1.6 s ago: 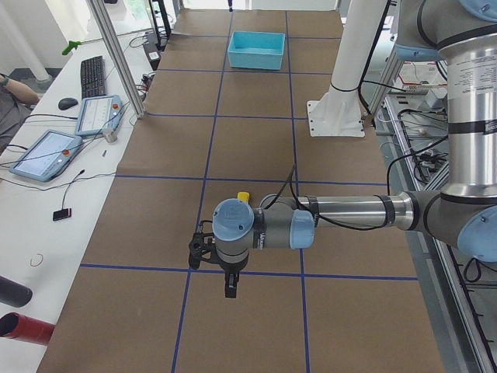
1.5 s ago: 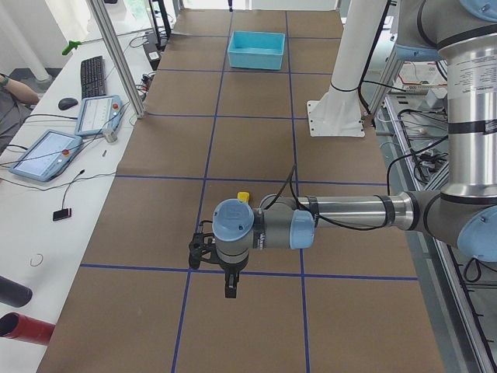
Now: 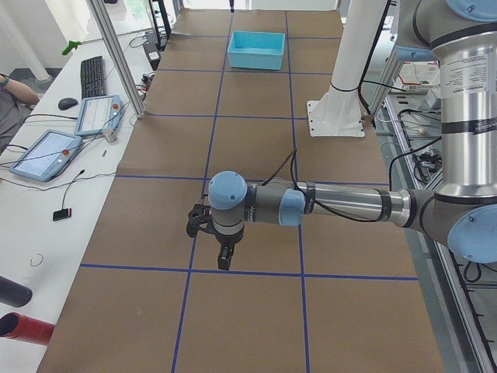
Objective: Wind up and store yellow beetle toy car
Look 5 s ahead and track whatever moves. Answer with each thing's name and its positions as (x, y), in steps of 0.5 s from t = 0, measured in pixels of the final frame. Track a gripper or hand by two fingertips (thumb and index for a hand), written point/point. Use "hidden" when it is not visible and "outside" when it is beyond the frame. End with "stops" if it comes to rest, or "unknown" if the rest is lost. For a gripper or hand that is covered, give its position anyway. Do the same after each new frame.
robot's left gripper: (226, 266)/(233, 238) (228, 231)/(239, 209) (240, 196)/(258, 183) (238, 187)/(260, 183) (236, 183)/(258, 184) (232, 190)/(254, 192) (231, 196)/(252, 197) (230, 198)/(251, 199) (230, 199)/(250, 200) (237, 200)/(248, 200) (241, 194)/(250, 194)

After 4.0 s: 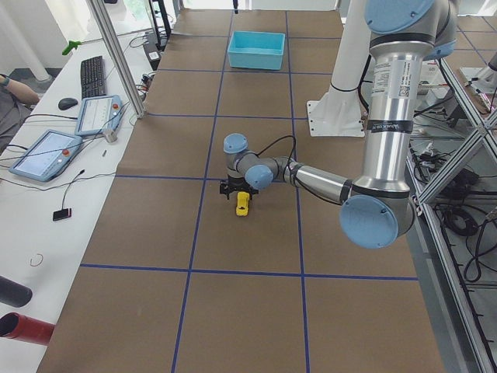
yellow beetle toy car: (242, 204) (243, 200) (244, 197) (245, 195) (245, 195) (246, 195) (246, 196) (246, 199) (245, 206) (244, 223) (244, 242)
robot's left gripper: (230, 199)/(250, 200) (237, 200)/(248, 200) (241, 194)/(250, 194) (239, 189)/(249, 190) (240, 190)/(250, 191) (241, 189)/(250, 189) (242, 191)/(251, 190) (242, 193)/(251, 192) (239, 203)/(249, 202) (238, 219)/(248, 218) (240, 237)/(251, 236)

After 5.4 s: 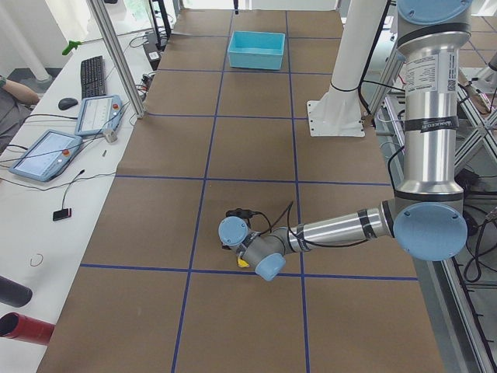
yellow beetle toy car: (244, 255) (245, 236) (246, 213) (247, 153) (248, 121) (248, 105) stops
robot's left gripper: (239, 248)/(250, 248) (238, 261)/(253, 261) (235, 265)/(260, 264) (230, 254)/(254, 252) (222, 238)/(243, 226) (218, 237)/(232, 218) (216, 240)/(221, 216) (214, 229)/(215, 206) (207, 243)/(212, 219) (208, 257)/(214, 232) (217, 259)/(218, 232)
robot's right gripper: (238, 16)/(239, 9) (238, 16)/(239, 9) (238, 16)/(239, 9) (238, 16)/(239, 9) (236, 15)/(236, 8) (234, 15)/(233, 8) (222, 19)/(219, 12) (219, 35)/(212, 28) (229, 53)/(219, 47) (240, 68)/(226, 63) (249, 82)/(234, 78)

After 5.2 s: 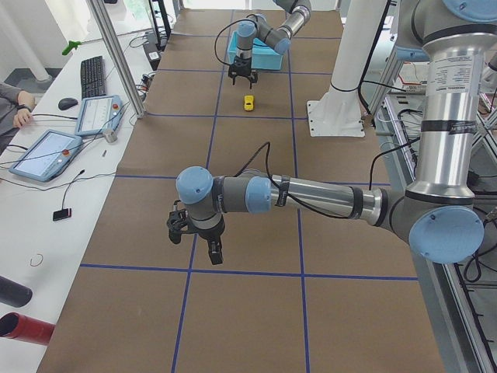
yellow beetle toy car: (248, 103) (248, 103) (248, 103) (248, 102) (248, 84) (248, 66) (249, 48) (256, 35) (256, 37) (253, 45) (253, 49)
robot's left gripper: (219, 260)/(218, 233) (218, 258)/(214, 232) (218, 258)/(214, 232) (222, 259)/(218, 233) (229, 268)/(226, 242) stops
robot's right gripper: (250, 89)/(235, 86) (251, 98)/(235, 95) (255, 101)/(239, 98) (256, 103)/(242, 100) (254, 104)/(247, 103) (253, 81)/(246, 80) (255, 50)/(247, 48) (264, 32)/(256, 31) (259, 41)/(253, 39) (257, 47)/(250, 46) (258, 50)/(252, 49)

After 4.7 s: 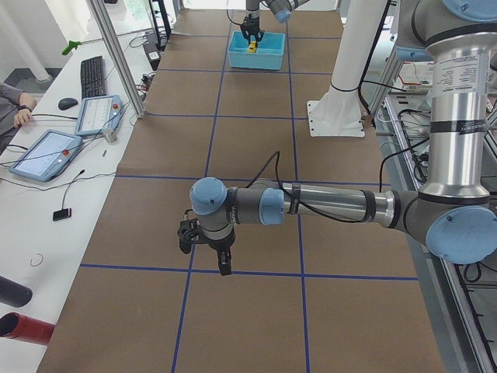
hand on the left: (16, 124)/(20, 127) (16, 124)/(20, 127) (16, 124)/(20, 127) outside outside outside outside outside (24, 111)/(30, 116) stops
robot's right gripper: (257, 48)/(251, 47) (258, 51)/(252, 50) (260, 52)/(251, 50) (261, 47)/(247, 45) (254, 17)/(243, 13) outside outside outside outside outside (247, 2)/outside

